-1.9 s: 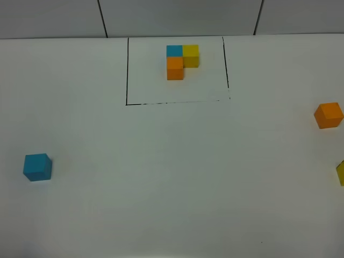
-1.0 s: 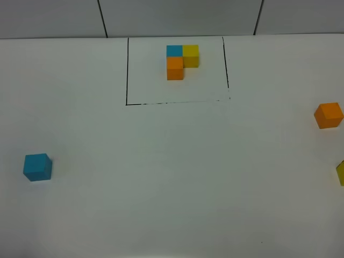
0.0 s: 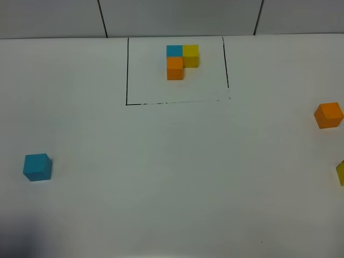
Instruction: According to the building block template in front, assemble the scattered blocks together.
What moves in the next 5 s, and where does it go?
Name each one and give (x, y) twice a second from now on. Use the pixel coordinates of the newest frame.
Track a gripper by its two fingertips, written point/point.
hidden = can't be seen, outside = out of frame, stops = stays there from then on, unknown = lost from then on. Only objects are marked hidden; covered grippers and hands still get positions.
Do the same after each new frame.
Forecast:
blue cube: (38, 167) (38, 167) (38, 167) (38, 167) (38, 167) (38, 167) (38, 167) (38, 168) (40, 146) (88, 129) (127, 123)
left gripper: outside outside (35, 162)/(0, 166) (52, 162)/(0, 165) (52, 162)/(2, 165) (60, 166)/(11, 170) (62, 170)/(15, 174) (52, 172)/(22, 173) (50, 151)/(24, 149) (95, 136)/(80, 124) (130, 131)/(121, 119)

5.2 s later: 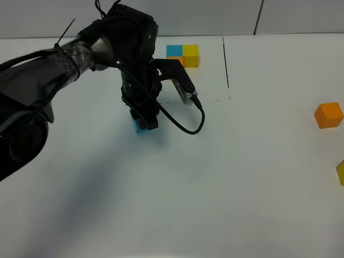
blue cube: (142, 120) (155, 122) (164, 116) (174, 121) hidden hidden hidden hidden (174, 121) stops
left gripper: (144, 128)/(138, 117) (156, 131)/(152, 117) (165, 125)/(162, 111) (175, 132)/(172, 116) (175, 135)/(173, 115) (174, 138)/(173, 112) (173, 141)/(173, 110) (156, 113)/(150, 90) (137, 82)/(124, 67) (82, 65)/(71, 54) (10, 54)/(5, 44)

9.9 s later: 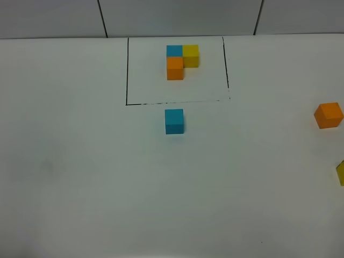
orange cube: (328, 116) (328, 116) (328, 116) (328, 116) (328, 116) (328, 116) (328, 116) (328, 116) (332, 115) (336, 113) (343, 98)
right gripper: outside outside (326, 127)/(343, 126) (321, 116)/(343, 113) (310, 110)/(343, 106) (314, 120)/(343, 115) (319, 118)/(343, 112) (319, 119)/(343, 114) (324, 119)/(343, 114) (331, 118)/(343, 114) (339, 103)/(343, 101)

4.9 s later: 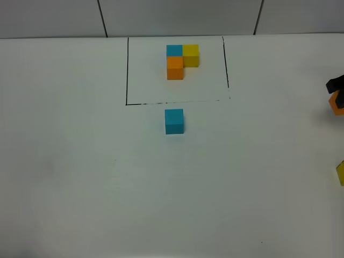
orange cube: (343, 102) (343, 87) (317, 100) (269, 128) (222, 149) (185, 154) (173, 150) (172, 146) (173, 143) stops
right gripper: (339, 107)/(343, 104) (342, 91)/(343, 91) (309, 104)/(334, 105) (260, 133)/(284, 132) (212, 154)/(235, 153) (174, 159)/(197, 157) (162, 155)/(184, 153) (161, 152)/(183, 149) (163, 149)/(184, 147) (162, 148)/(184, 146) (162, 146)/(183, 145)

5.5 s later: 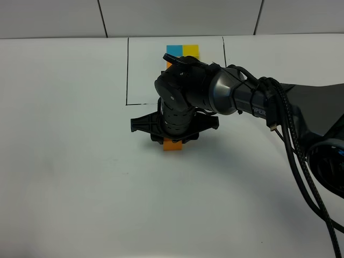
yellow cube: hidden hidden hidden hidden (343, 173) (343, 173) (343, 173) (343, 173) (343, 173) (320, 163) (306, 158)
right gripper: (162, 144)/(183, 142) (162, 144)/(183, 142) (161, 148)/(190, 146) (169, 146)/(207, 138) (194, 143)/(242, 129) (285, 152)/(330, 143) (307, 163)/(336, 156) (330, 174)/(343, 168) (336, 180)/(343, 171) (314, 172)/(327, 161) (301, 168)/(317, 155)

